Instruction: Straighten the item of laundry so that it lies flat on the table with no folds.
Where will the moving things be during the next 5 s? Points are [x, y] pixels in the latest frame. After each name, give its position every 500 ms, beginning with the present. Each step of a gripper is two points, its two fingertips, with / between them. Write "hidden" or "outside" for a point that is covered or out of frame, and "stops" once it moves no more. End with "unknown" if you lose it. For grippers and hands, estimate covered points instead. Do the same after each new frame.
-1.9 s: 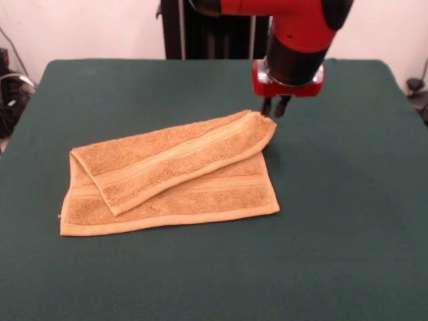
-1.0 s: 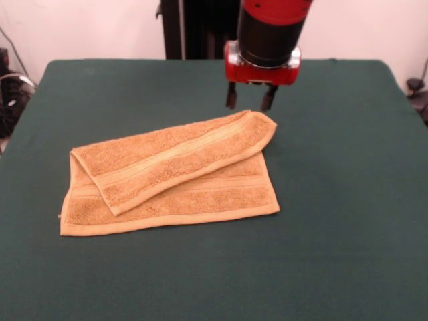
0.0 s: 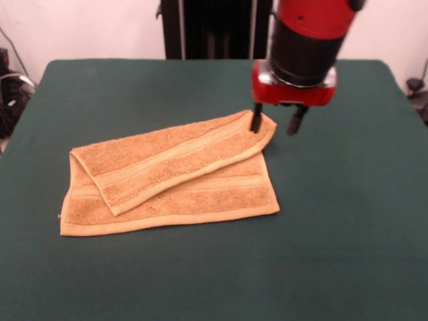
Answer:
gripper: [294, 133]/[267, 132] [302, 130]/[276, 130] [259, 129]/[234, 128] [257, 146]/[233, 145] [273, 143]/[250, 143] [286, 112]/[262, 111] [289, 107]/[264, 106] [302, 125]/[278, 126] [304, 129]/[282, 129] [280, 135]/[258, 135] [278, 138]/[255, 138]

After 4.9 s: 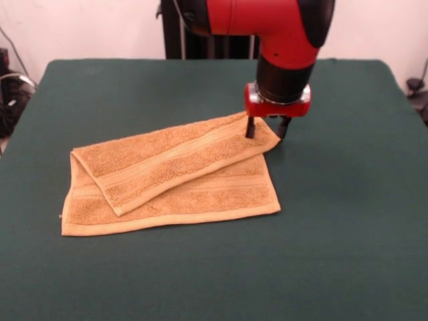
orange towel: [175, 177] [175, 177] [175, 177] [175, 177] [173, 177] [173, 177] [173, 176] [173, 172] [167, 159] [167, 148] [172, 141]
gripper: [277, 139]/[255, 138] [277, 139]/[255, 139] [277, 140]/[255, 139] [277, 140]/[255, 139] [265, 140]/[258, 140] [261, 140]/[260, 140] [259, 137]/[258, 137] [231, 108]/[230, 108] [177, 65]/[175, 65] [165, 34]/[163, 34] [195, 38]/[194, 37]

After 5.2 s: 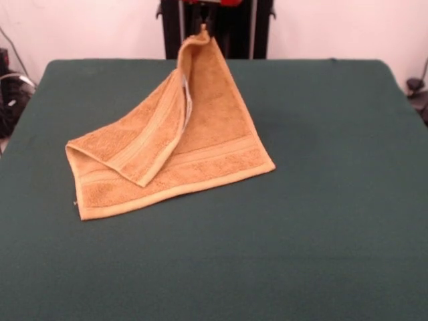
orange towel: [173, 139] [172, 136] [170, 143] [170, 144] [170, 144] [170, 144] [170, 145] [169, 145] stops
gripper: [207, 36]/[205, 36] [193, 33]/[192, 33] [193, 34]/[174, 31] [193, 32]/[170, 29] [195, 37]/[173, 34] [210, 90]/[188, 89] [221, 123]/[200, 123] [220, 124]/[198, 124] [218, 125]/[198, 124] [204, 125]/[204, 125] [204, 125]/[204, 125]

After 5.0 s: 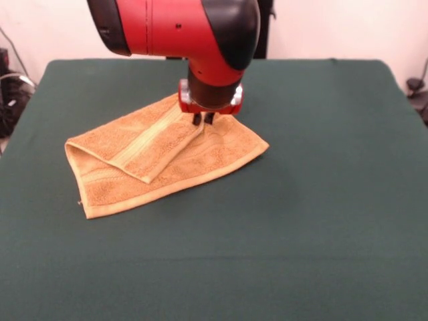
orange towel: [166, 144] [166, 144] [166, 144] [165, 144] [161, 144] [153, 147] [150, 149] [152, 153] [155, 169] [154, 172] [154, 172]
gripper: [204, 125]/[204, 125] [204, 125]/[204, 124] [204, 124]/[204, 124] [204, 122]/[203, 122] [198, 115]/[197, 115] [183, 111]/[182, 111] [179, 108]/[178, 108] [182, 110]/[181, 110] [199, 130]/[198, 130] [207, 152]/[206, 152] [207, 157]/[207, 157]

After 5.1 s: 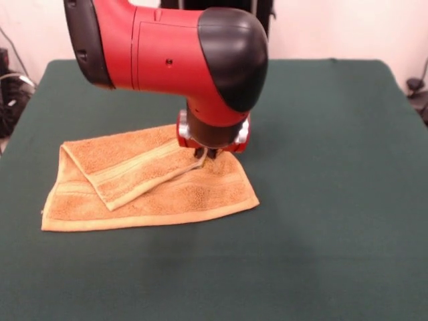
gripper: [207, 158]/[207, 158] [207, 158]/[207, 158] [217, 151]/[192, 148] [205, 144]/[179, 140] [193, 134]/[167, 129] [193, 138]/[167, 134] [195, 157]/[170, 154] [192, 165]/[168, 161] [188, 160]/[163, 156] [169, 154]/[142, 149] [155, 199]/[128, 192]

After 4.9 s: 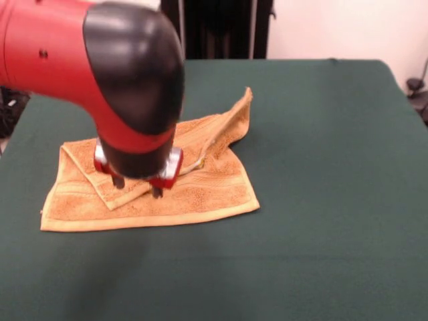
gripper: [155, 199]/[128, 192] [163, 219]/[136, 211] [166, 217]/[139, 210] [169, 203]/[141, 196] [169, 179]/[140, 172] [170, 162]/[142, 156] [150, 163]/[124, 156] [147, 168]/[121, 161] [152, 172]/[125, 165] [156, 175]/[131, 169] [158, 183]/[132, 177]

